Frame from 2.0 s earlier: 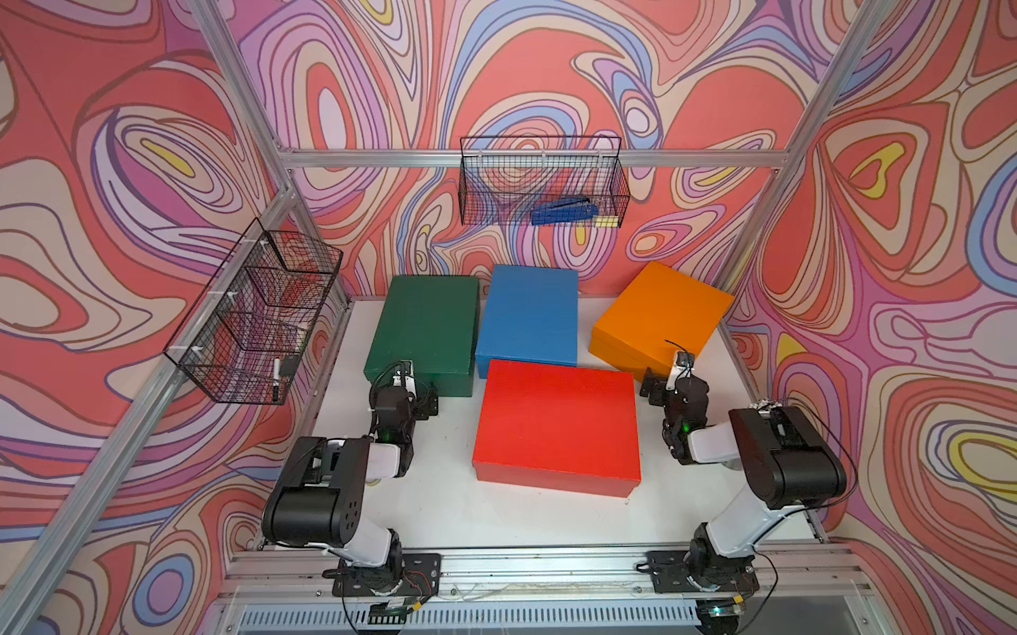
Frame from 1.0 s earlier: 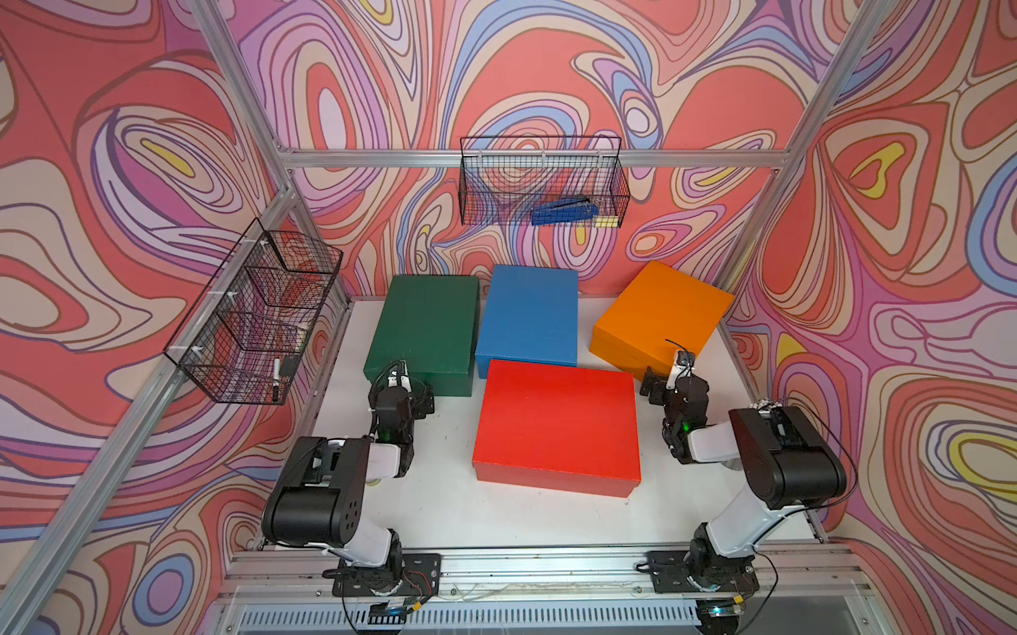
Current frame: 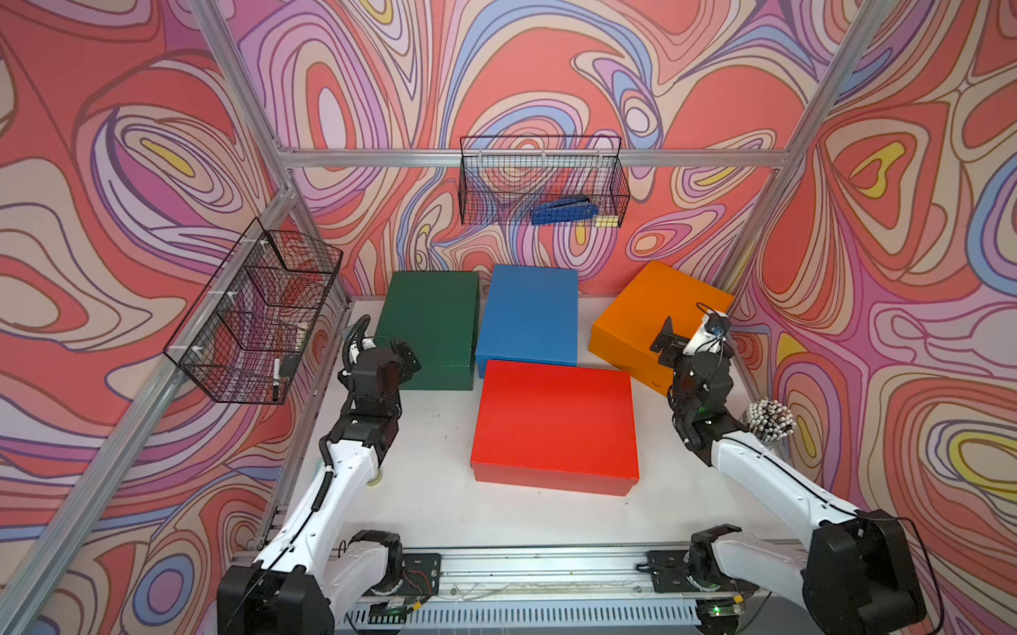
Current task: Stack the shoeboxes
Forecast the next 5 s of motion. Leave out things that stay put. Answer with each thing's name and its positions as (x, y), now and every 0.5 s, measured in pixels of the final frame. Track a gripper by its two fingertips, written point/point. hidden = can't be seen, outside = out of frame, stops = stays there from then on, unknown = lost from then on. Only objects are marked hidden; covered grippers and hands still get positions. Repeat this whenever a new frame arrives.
red shoebox: (556, 425) (556, 425) (556, 425) (555, 425) (551, 424) (550, 421) (548, 408) (534, 375) (524, 341) (515, 329) (516, 327)
robot's left gripper: (359, 361)/(399, 342) (379, 368)/(415, 348) (421, 409)/(455, 394) (454, 422)/(488, 414) (471, 422)/(503, 414) (474, 418)/(507, 411) (467, 404)/(500, 395) (453, 376)/(489, 367) (448, 346)/(482, 337) (443, 336)/(474, 324) (443, 334)/(478, 322)
robot's right gripper: (668, 319)/(712, 333) (628, 353)/(670, 360) (617, 405)/(651, 411) (603, 417)/(633, 426) (595, 417)/(621, 428) (598, 417)/(621, 429) (597, 397)/(620, 409) (585, 360)/(609, 370) (565, 323)/(592, 330) (553, 297)/(579, 305) (551, 292)/(580, 299)

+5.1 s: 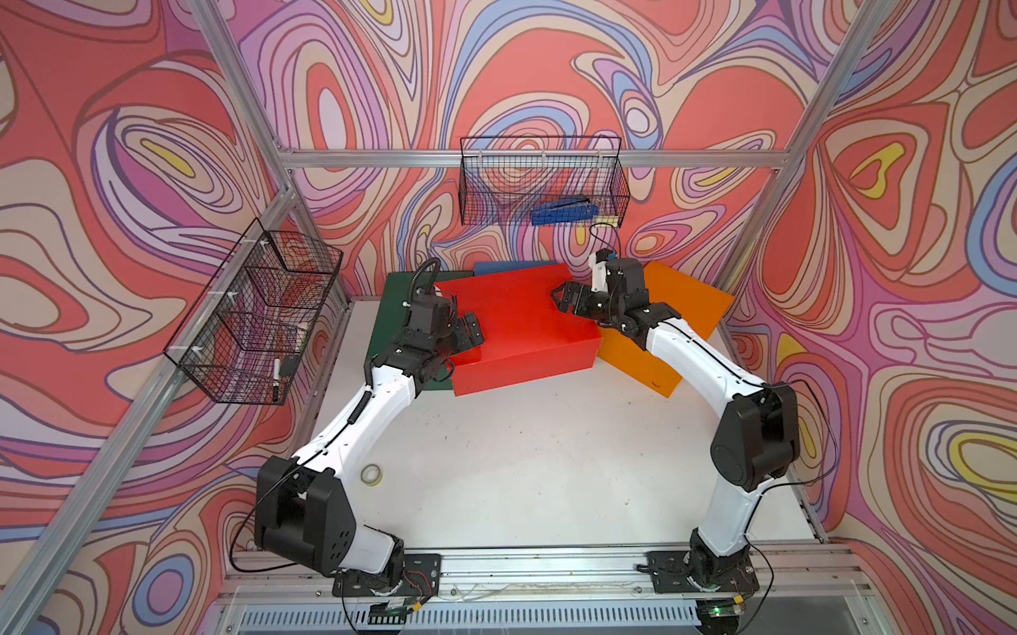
red shoebox: (516, 327) (520, 327) (521, 327) (521, 327) (512, 320) (505, 314) (502, 310) (501, 308) (504, 308) (504, 308) (515, 304)
robot's left gripper: (443, 335)/(478, 323) (447, 335)/(481, 323) (446, 324)/(481, 311) (418, 286)/(454, 274) (429, 256)/(460, 246) (434, 270)/(464, 261) (441, 294)/(466, 281) (451, 294)/(475, 276) (434, 286)/(460, 267) (438, 325)/(466, 306) (461, 320)/(488, 301)
robot's right gripper: (552, 293)/(581, 300) (560, 287)/(589, 293) (590, 338)/(605, 340) (586, 362)/(587, 362) (580, 335)/(583, 336) (573, 312)/(580, 313) (555, 301)/(561, 303) (559, 301)/(565, 304) (581, 316)/(588, 319) (583, 332)/(588, 334) (576, 338)/(581, 340)

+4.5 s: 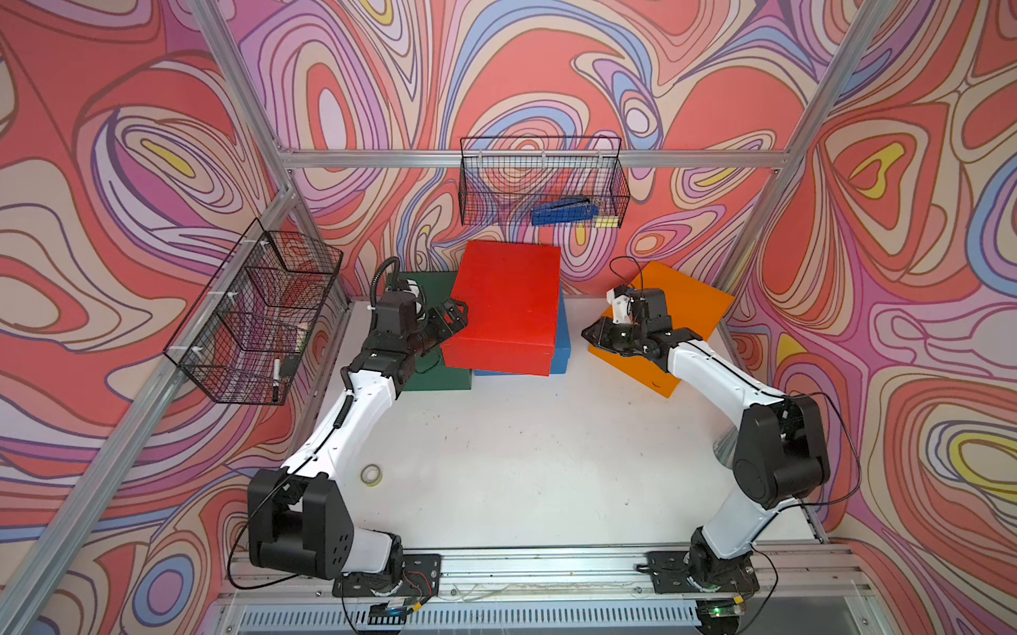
red shoebox: (504, 308) (515, 304) (521, 303) (520, 305) (520, 305) (522, 304) stops
robot's left gripper: (439, 325)/(466, 306) (461, 320)/(488, 301) (453, 316)/(483, 300) (436, 357)/(460, 346) (446, 369)/(450, 366) (464, 366)/(464, 366) (478, 363)/(478, 363) (463, 364)/(463, 364) (460, 351)/(465, 348) (462, 354)/(469, 350) (466, 356)/(471, 353)

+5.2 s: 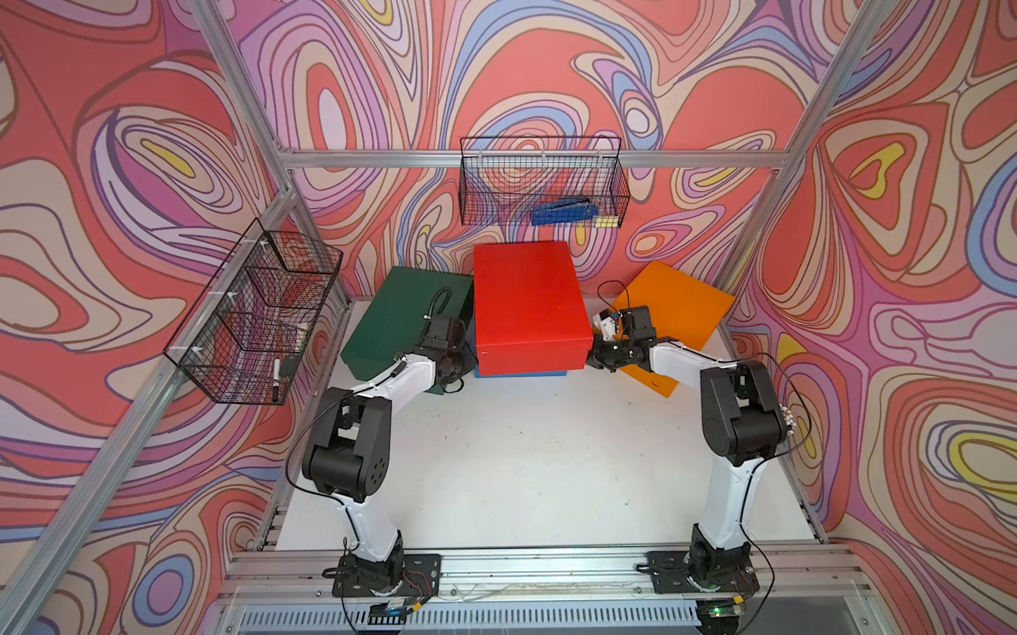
red shoebox: (531, 308) (532, 313) (532, 292) (529, 292) (530, 300) (529, 313) (527, 326) stops
blue shoebox: (521, 319) (521, 321) (523, 316) (524, 316) (525, 324) (525, 338) (522, 351) stops
robot's left gripper: (467, 365)/(472, 361) (467, 367)/(472, 364) (463, 341)/(472, 336) (461, 346)/(474, 338) (464, 351)/(474, 343) (464, 374)/(474, 365) (451, 387)/(465, 378) (429, 380)/(446, 369) (424, 320)/(445, 311) (537, 297)/(566, 300) (605, 323)/(641, 336)
robot's right gripper: (572, 355)/(572, 356) (577, 359)/(578, 359) (575, 341)/(576, 341) (570, 342)/(570, 342) (569, 344)/(569, 345) (575, 366)/(576, 367) (572, 383)/(573, 383) (584, 379)/(585, 380) (608, 357)/(609, 358) (642, 339)/(658, 347) (657, 333)/(677, 344)

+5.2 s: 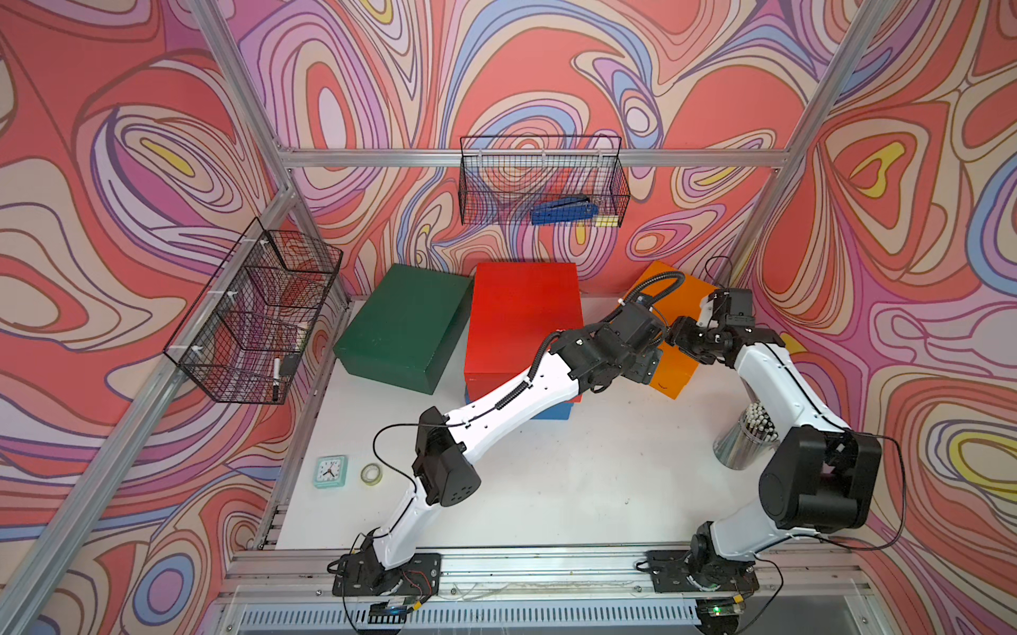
robot's left gripper: (616, 345)/(650, 358) (622, 347)/(660, 364) (600, 323)/(635, 329) (614, 331)/(648, 337) (625, 349)/(630, 350) (629, 342)/(634, 343) (621, 334)/(640, 336) (619, 324)/(647, 327) (610, 321)/(639, 324) stops
robot's right gripper: (665, 334)/(684, 346) (670, 334)/(693, 350) (669, 334)/(692, 351) (687, 339)/(709, 357) (675, 314)/(676, 314) (663, 316)/(664, 316) (652, 337)/(653, 338) (648, 358)/(648, 358) (654, 326)/(655, 326) (647, 319)/(648, 319) (635, 347)/(636, 348)

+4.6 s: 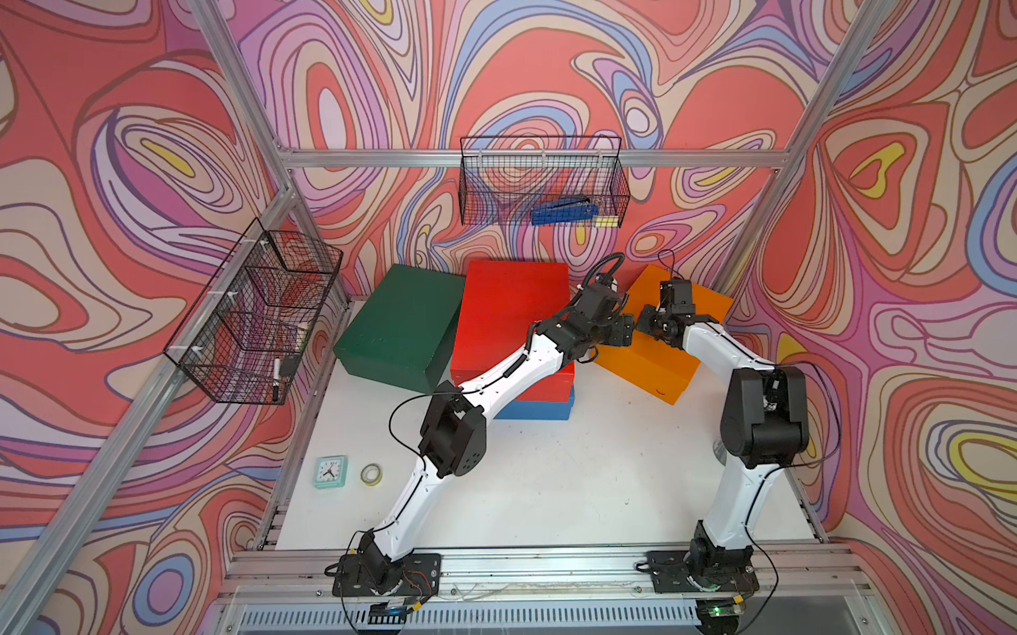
robot's right gripper: (648, 324)/(648, 324) (636, 350)/(637, 351) (671, 333)/(671, 333) (697, 324)/(698, 324) (693, 333)/(694, 333) (668, 353)/(669, 353) (671, 374)/(672, 374) (678, 371)/(704, 389) (670, 357)/(693, 377) (665, 355)/(686, 374) (646, 363)/(662, 377)

